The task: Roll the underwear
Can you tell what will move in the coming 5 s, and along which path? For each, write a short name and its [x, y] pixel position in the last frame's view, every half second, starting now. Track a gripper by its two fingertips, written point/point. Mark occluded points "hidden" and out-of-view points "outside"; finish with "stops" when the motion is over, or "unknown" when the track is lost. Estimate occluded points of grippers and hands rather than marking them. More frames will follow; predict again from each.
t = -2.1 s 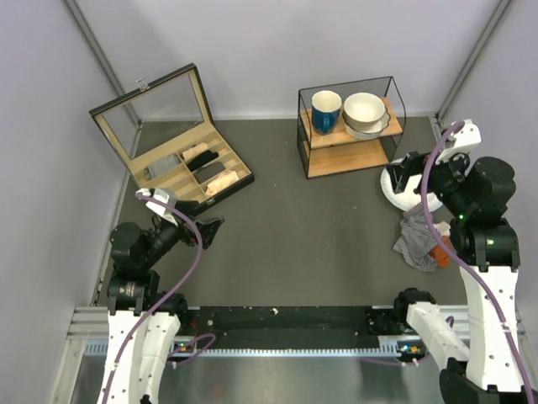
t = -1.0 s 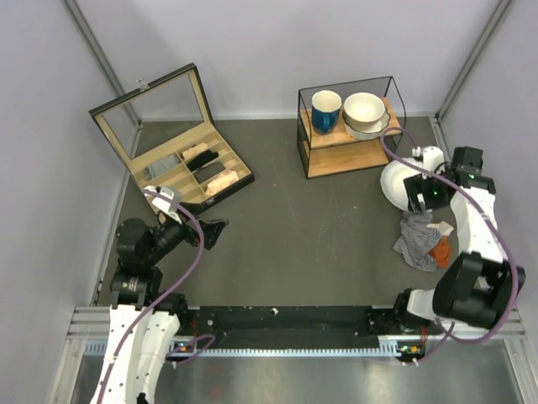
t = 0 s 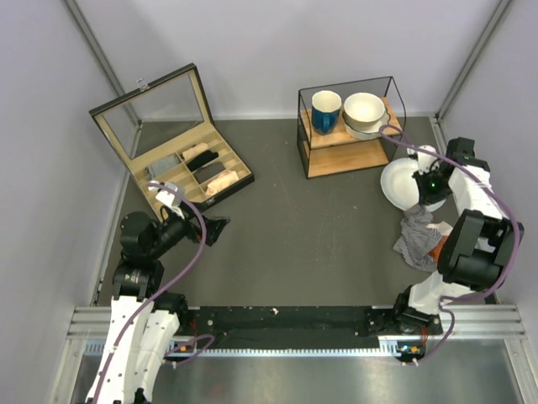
grey striped underwear: [418, 240] [403, 202] [363, 200] [314, 234] [327, 212] [295, 247] [286, 250] stops
robot's right gripper: [422, 203]/[422, 203] [439, 153]/[439, 153] [358, 154]/[358, 154] [331, 169]/[331, 169] [332, 171]/[332, 171] [261, 208]/[262, 203] [284, 235]/[285, 218] [299, 240]/[301, 227] [300, 238]/[301, 233] [301, 240]/[302, 237] [302, 230]/[302, 230]

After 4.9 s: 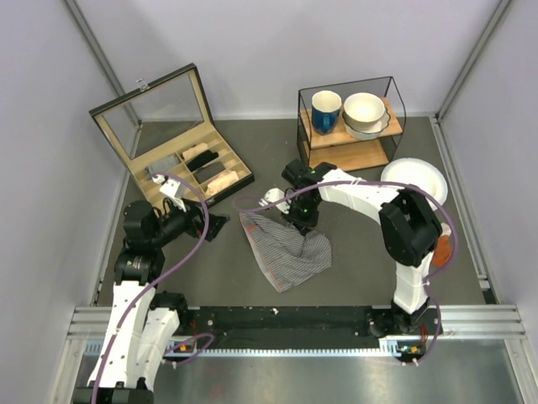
grey striped underwear: [287, 249] [288, 246] [287, 237] [287, 236] [287, 236] [287, 236] [287, 236] [287, 236] [287, 239] [285, 247] [285, 251]
robot's left gripper: [207, 205]/[228, 215] [207, 205]/[228, 215] [207, 205]/[228, 215] [204, 204]/[226, 214] [198, 202]/[221, 211] [207, 205]/[226, 211] [259, 249]/[274, 255] [271, 272]/[284, 275] [281, 280]/[281, 280] [269, 298]/[269, 298] [260, 290]/[270, 293]
robot's right gripper: [303, 234]/[303, 234] [297, 208]/[297, 208] [290, 179]/[290, 178] [276, 183]/[280, 172] [310, 276]/[305, 265] [296, 282]/[291, 271] [316, 241]/[316, 229] [320, 247]/[320, 236] [321, 250]/[322, 240] [323, 252]/[325, 242] [327, 258]/[328, 250]

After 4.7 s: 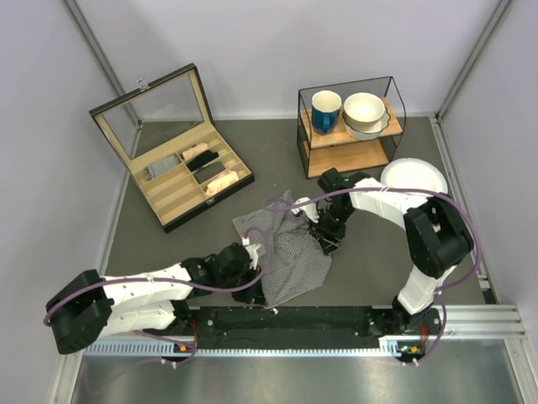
grey striped underwear: [284, 251] [285, 251] [305, 254] [314, 256] [315, 256] [315, 256] [315, 256] [314, 255] [306, 247] [298, 235] [292, 234]
robot's left gripper: [266, 304]/[267, 304] [249, 258]/[268, 265] [239, 234]/[259, 239] [245, 229]/[263, 233] [255, 221]/[267, 224] [257, 231]/[261, 232] [259, 230]/[261, 231] [258, 230]/[259, 231] [252, 227]/[252, 227] [246, 205]/[246, 205] [238, 194]/[238, 194]
robot's right gripper: [325, 254]/[327, 244] [327, 260]/[328, 259] [354, 267]/[354, 266] [366, 264]/[368, 257] [322, 195]/[324, 185] [315, 204]/[312, 189] [312, 203]/[309, 192] [310, 200]/[309, 198] [307, 198]/[307, 198] [305, 176]/[305, 176] [305, 172]/[305, 172]

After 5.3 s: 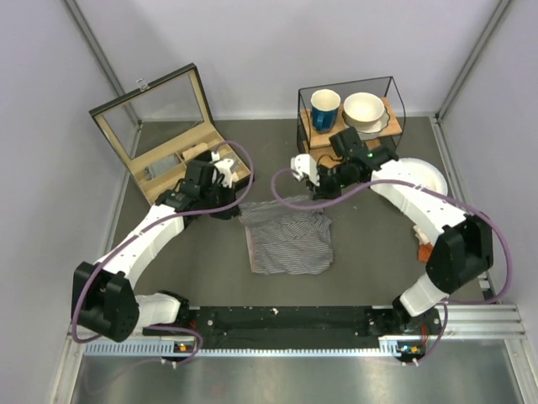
grey striped underwear: [288, 237] [290, 247] [290, 247] [291, 247] [290, 245] [290, 243] stops
robot's left gripper: [240, 212]/[240, 212] [248, 244]/[248, 244] [252, 256]/[252, 256] [248, 263]/[256, 265] [251, 241]/[255, 242] [255, 232]/[259, 233] [247, 214]/[252, 215] [257, 223]/[263, 226] [264, 255]/[266, 255] [256, 256]/[264, 257] [244, 232]/[255, 236]
robot's right gripper: [311, 198]/[311, 198] [316, 242]/[316, 242] [323, 252]/[323, 252] [326, 268]/[324, 261] [315, 233]/[315, 232] [318, 228]/[318, 226] [315, 217]/[316, 214] [304, 242]/[303, 237] [305, 245]/[304, 241] [306, 246]/[306, 241] [317, 267]/[311, 255]

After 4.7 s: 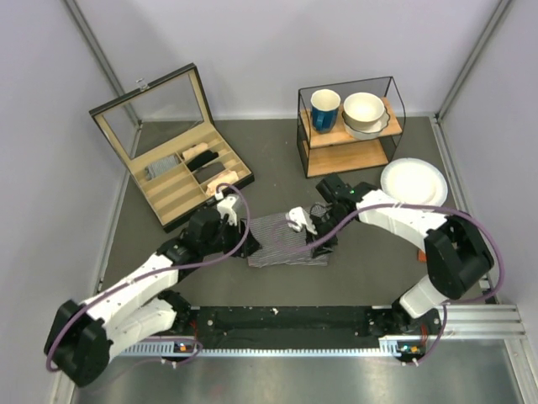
grey striped underwear: [288, 239] [288, 239] [290, 239] [302, 246] [310, 250] stops
robot's left gripper: [250, 243]/[261, 245] [243, 234]/[254, 237] [247, 234]/[258, 239] [272, 260]/[281, 273] [278, 275]/[284, 293] [284, 274]/[289, 287] [290, 281]/[290, 281] [287, 284]/[292, 294] [289, 283]/[295, 293] [290, 285]/[293, 288] [291, 285]/[291, 285]
robot's right gripper: [311, 256]/[307, 246] [318, 266]/[312, 254] [318, 264]/[317, 262] [339, 265]/[339, 265] [345, 270]/[345, 270] [345, 271]/[345, 271] [347, 271]/[347, 271] [347, 272]/[347, 272] [347, 272]/[347, 272] [347, 273]/[347, 273] [345, 268]/[345, 268]

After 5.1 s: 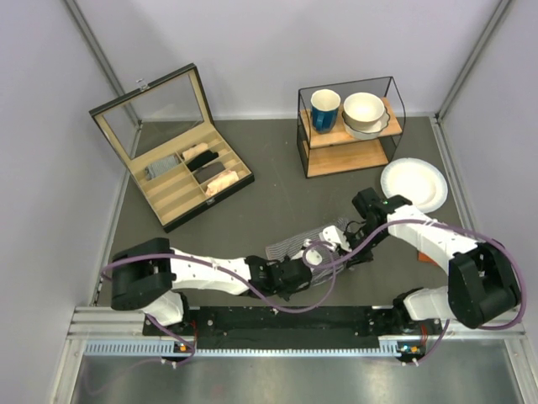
grey striped underwear: [310, 253] [310, 251] [310, 242] [312, 233] [312, 230] [309, 239] [307, 250] [307, 245] [306, 243] stops
robot's left gripper: [290, 285]/[290, 285] [282, 277]/[282, 277] [277, 257]/[277, 257] [282, 240]/[282, 240] [283, 230]/[283, 230] [278, 249]/[278, 249] [277, 269]/[277, 269] [279, 254]/[279, 254] [276, 242]/[276, 242] [273, 235]/[277, 237] [262, 210]/[273, 215]
robot's right gripper: [344, 266]/[344, 266] [337, 251]/[337, 251] [331, 235]/[331, 235] [333, 228]/[333, 228] [335, 223]/[335, 223] [335, 240]/[335, 240] [338, 254]/[338, 254] [335, 240]/[335, 240] [332, 230]/[332, 230] [330, 224]/[331, 220] [332, 208]/[334, 203]

